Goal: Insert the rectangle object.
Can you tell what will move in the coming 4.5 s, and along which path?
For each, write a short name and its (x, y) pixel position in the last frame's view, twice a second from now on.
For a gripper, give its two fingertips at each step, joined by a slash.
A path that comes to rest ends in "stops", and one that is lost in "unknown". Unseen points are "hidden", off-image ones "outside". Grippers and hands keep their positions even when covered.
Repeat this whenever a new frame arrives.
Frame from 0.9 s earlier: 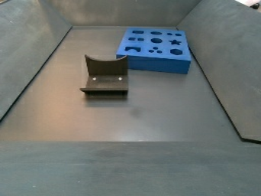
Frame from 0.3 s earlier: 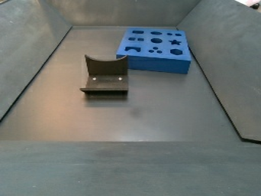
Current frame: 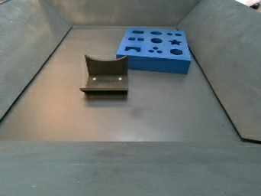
light blue rectangular peg: hidden hidden (143, 1) (140, 5) (138, 8) (136, 10) (134, 13) (136, 18) (141, 19) (139, 27)
robot gripper: outside outside outside (144, 1)/(138, 0) (141, 4)/(137, 2) (138, 7)/(136, 5) (134, 11)/(134, 8) (136, 18)/(137, 15) (141, 19)/(141, 16) (140, 28)/(140, 25)

